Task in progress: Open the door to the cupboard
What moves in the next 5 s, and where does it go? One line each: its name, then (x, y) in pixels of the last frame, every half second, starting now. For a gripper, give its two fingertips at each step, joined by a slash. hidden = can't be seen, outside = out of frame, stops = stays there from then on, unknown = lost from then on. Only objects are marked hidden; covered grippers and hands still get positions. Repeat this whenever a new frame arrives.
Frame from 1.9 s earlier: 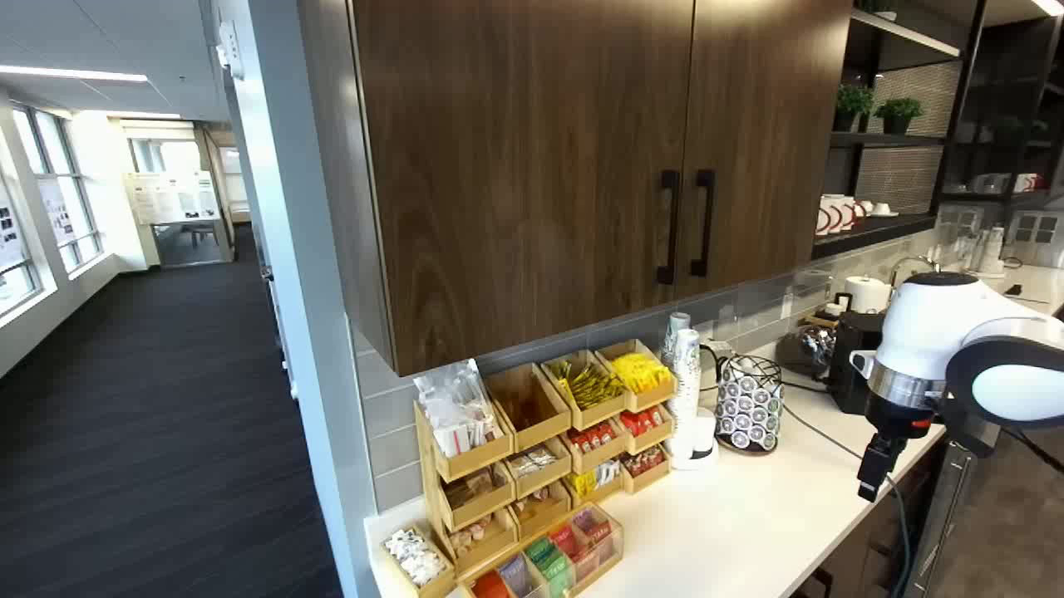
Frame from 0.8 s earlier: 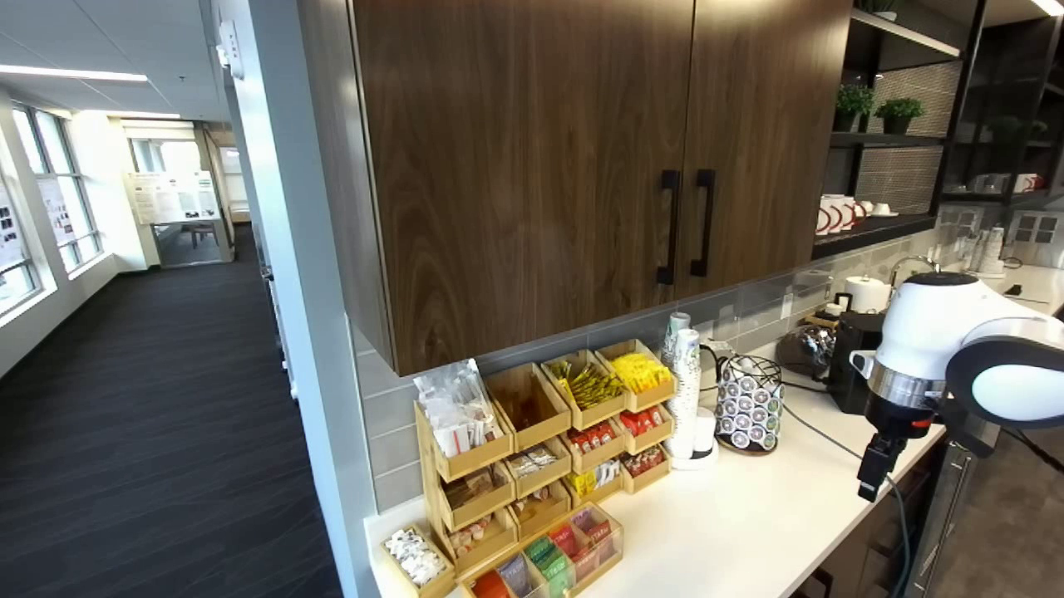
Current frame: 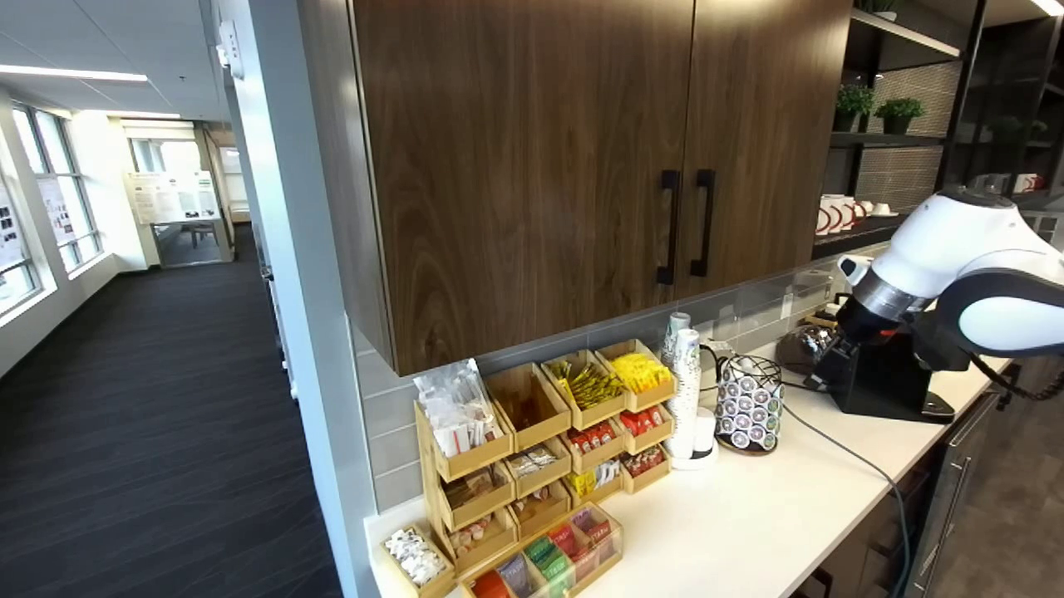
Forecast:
gripper: (825, 360)/(808, 385) (815, 347)/(798, 371) (797, 312)/(777, 328) (767, 275)/(751, 285) (739, 263)/(730, 268) (734, 260)/(725, 266) (728, 257)/(721, 262) (716, 253)/(711, 257) (707, 248)/(703, 252) stops

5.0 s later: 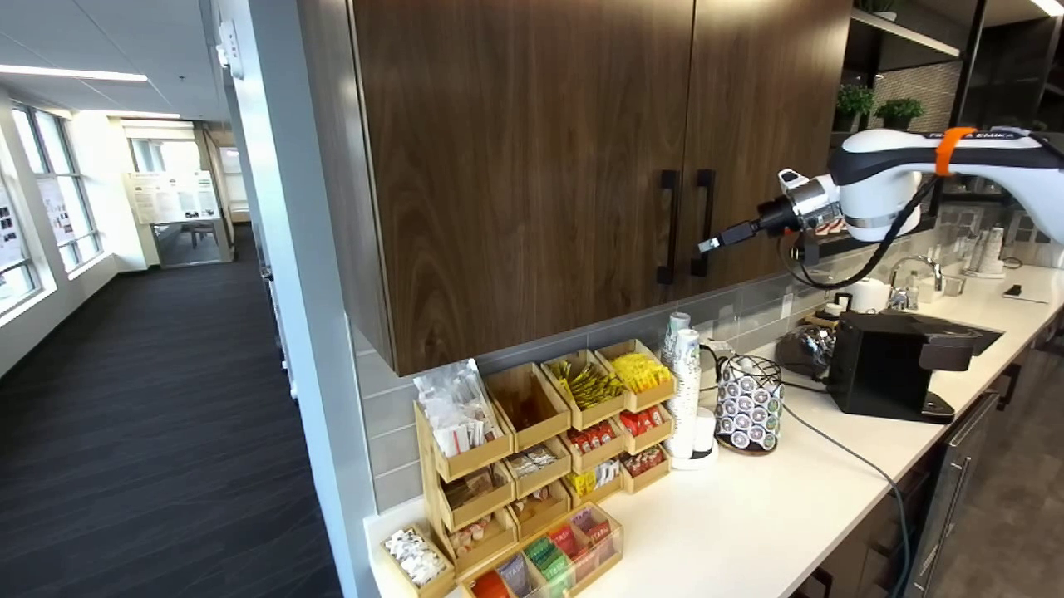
dark wooden cupboard door: (760, 141) (760, 141) (760, 141) (760, 141) (760, 141) (760, 141) (760, 141) (760, 141) (764, 142) (772, 143) (785, 143)
gripper: (701, 248)/(699, 249) (700, 248)/(700, 248) (701, 248)/(701, 248) (726, 236)/(725, 237) (763, 222)/(761, 222) (730, 235)/(734, 233) (709, 239)/(719, 237) (701, 232)/(715, 229) (701, 236)/(712, 233) (719, 238)/(725, 237) (740, 240)/(746, 239)

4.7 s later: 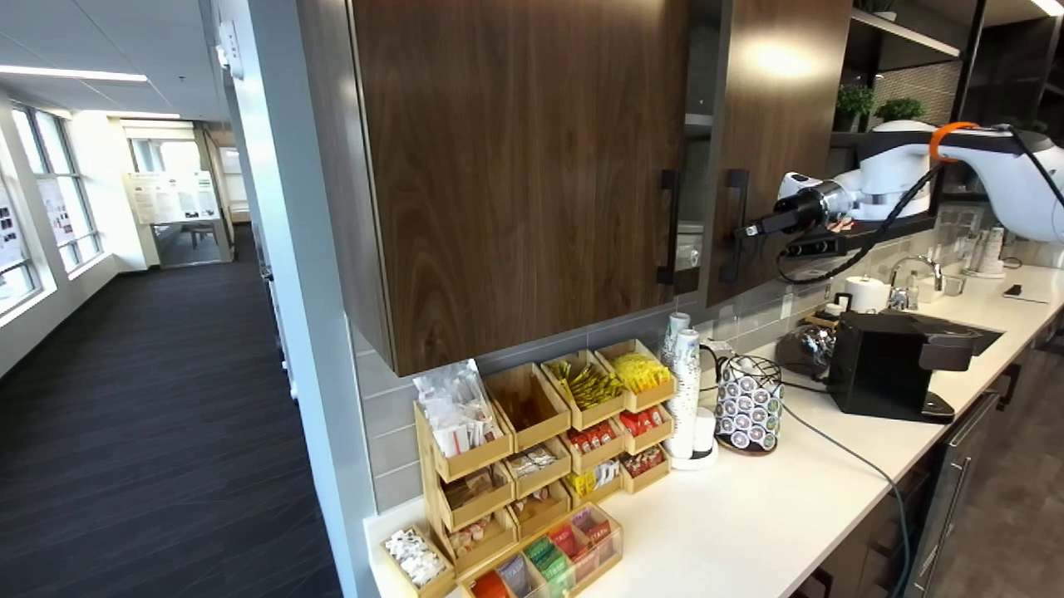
dark wooden cupboard door: (776, 143) (792, 144) (808, 145) (812, 146) (807, 146) (801, 145) (785, 144) (761, 141) stops
gripper: (728, 239)/(734, 238) (755, 239)/(762, 238) (800, 233)/(807, 233) (822, 232)/(829, 233) (828, 237)/(832, 238) (819, 233)/(834, 236) (799, 226)/(817, 230) (792, 226)/(809, 230) (780, 227)/(795, 228) (734, 234)/(742, 233) (704, 228)/(712, 226)

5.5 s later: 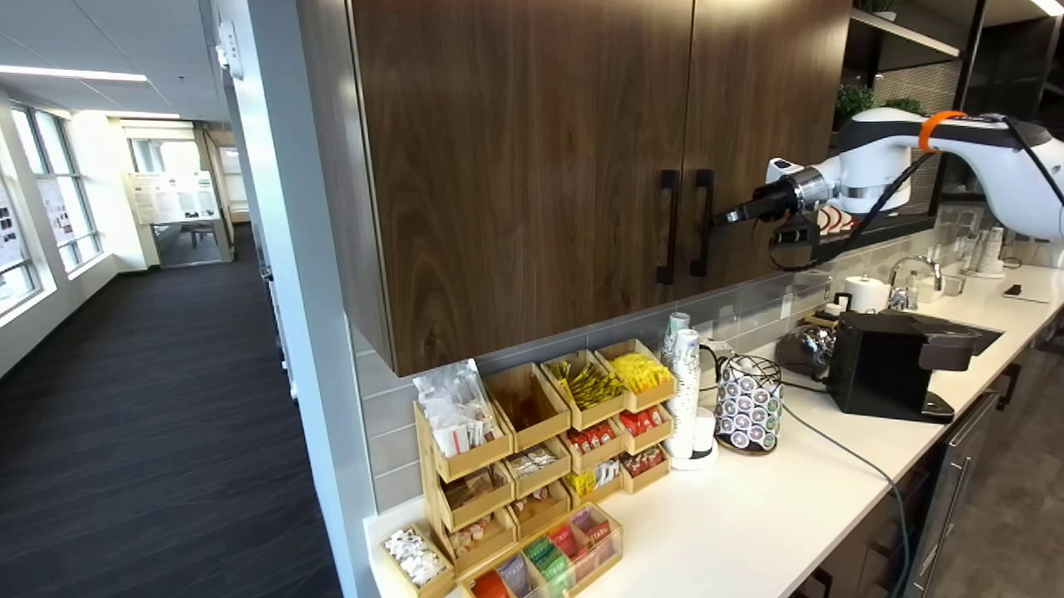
dark wooden cupboard door: (760, 141) (760, 141) (761, 141) (767, 142) (783, 144) (813, 147) (849, 151) (865, 153) (874, 154) stops
gripper: (699, 228)/(714, 224) (694, 229)/(714, 224) (697, 230)/(707, 227) (708, 231)/(713, 229) (732, 233)/(738, 232) (797, 239)/(807, 237) (860, 243)/(872, 241) (885, 244)/(898, 242) (897, 245)/(910, 243) (899, 245)/(912, 243) (899, 245)/(928, 240)

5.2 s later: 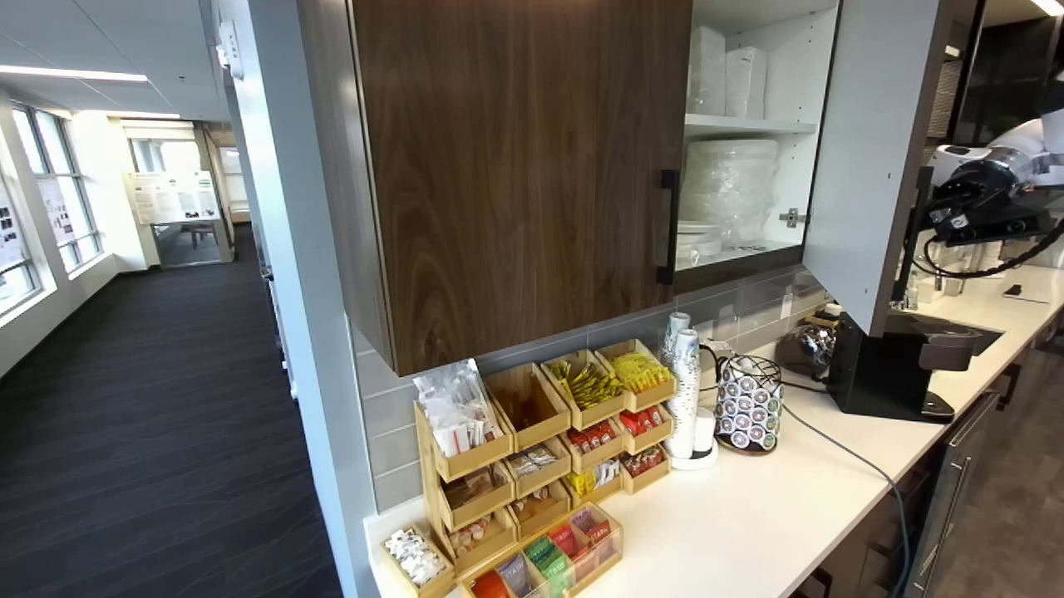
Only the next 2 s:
gripper: (896, 241)/(938, 234) (887, 228)/(930, 223) (902, 200)/(944, 201) (941, 163)/(971, 172) (959, 152)/(987, 163)

